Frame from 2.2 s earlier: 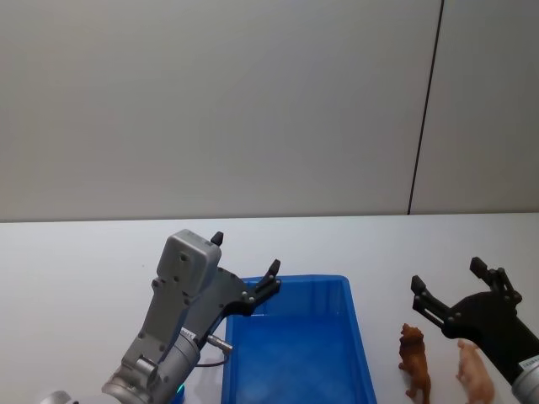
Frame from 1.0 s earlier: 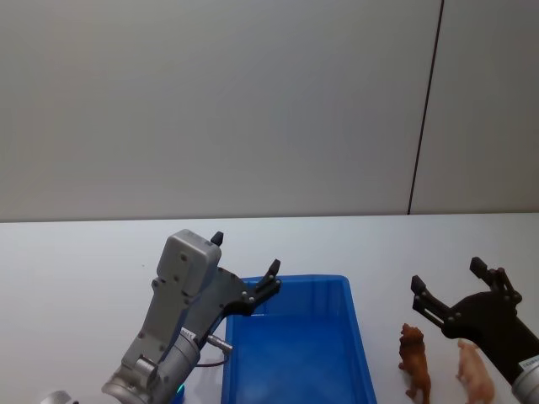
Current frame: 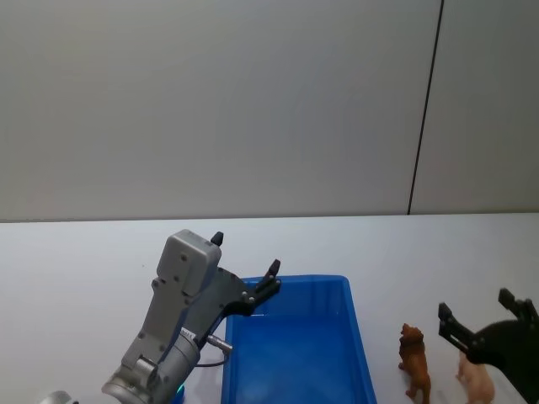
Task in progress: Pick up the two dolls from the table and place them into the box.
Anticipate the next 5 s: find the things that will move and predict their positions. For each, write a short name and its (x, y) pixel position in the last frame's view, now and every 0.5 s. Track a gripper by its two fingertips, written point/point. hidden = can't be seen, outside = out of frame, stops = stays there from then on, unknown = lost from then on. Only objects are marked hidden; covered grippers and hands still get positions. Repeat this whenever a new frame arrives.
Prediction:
pink toy pig: (475, 374) (475, 373) (475, 373) (471, 368) (453, 345) (434, 321) (397, 306) (325, 327) (263, 367) (253, 370) (253, 370)
right gripper: (443, 306)/(504, 291) (448, 331)/(502, 319) (453, 356)/(500, 347) (453, 372)/(494, 364) (436, 349)/(472, 341) (419, 326)/(450, 317) (383, 311)/(410, 300) (323, 311)/(352, 294) (308, 314)/(354, 288) (333, 328)/(385, 304) (368, 345)/(423, 325)

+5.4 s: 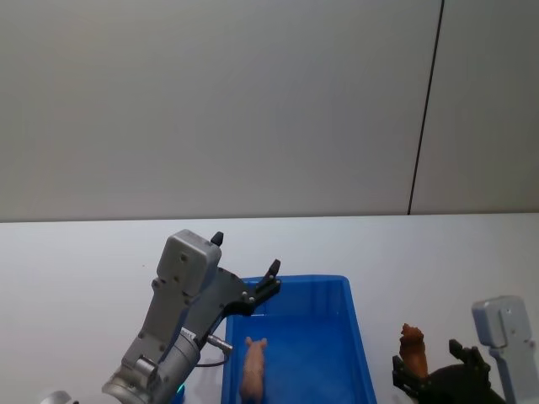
brown toy lion: (415, 362) (420, 355) (424, 348) (424, 335) (397, 302) (347, 290) (313, 320) (286, 344) stops
left gripper: (220, 234)/(277, 262) (220, 234)/(277, 262) (220, 234)/(277, 262) (220, 234)/(277, 262) (220, 234)/(277, 262) (220, 234)/(277, 262) (220, 234)/(277, 262) (219, 235)/(276, 262) (214, 239)/(271, 266) (210, 243)/(266, 270) (191, 263)/(248, 288)
right gripper: (396, 359)/(453, 342) (405, 362)/(450, 351) (413, 366)/(446, 360) (416, 362)/(440, 361) (390, 330)/(417, 331) (345, 314)/(374, 310) (325, 305)/(365, 289) (315, 297)/(364, 271) (344, 295)/(396, 273) (373, 292)/(428, 275) (385, 291)/(443, 275)

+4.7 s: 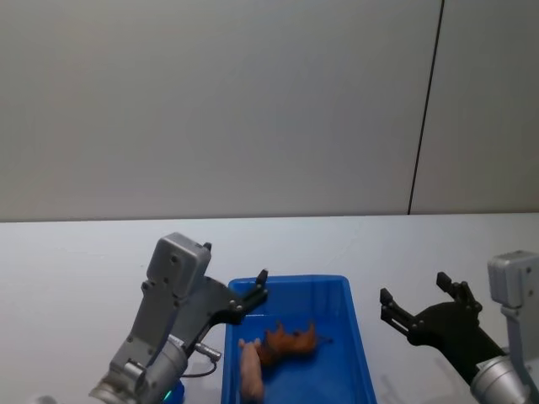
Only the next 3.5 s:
small blue toy: (167, 388) (167, 388) (167, 388) (167, 388) (165, 388) (167, 368) (180, 332) (216, 298)
left gripper: (208, 244)/(264, 271) (180, 276)/(237, 299) (153, 309)/(209, 328) (142, 337)/(195, 352) (149, 357)/(186, 366) (161, 343)/(185, 349) (181, 309)/(198, 313) (220, 275)/(234, 281)

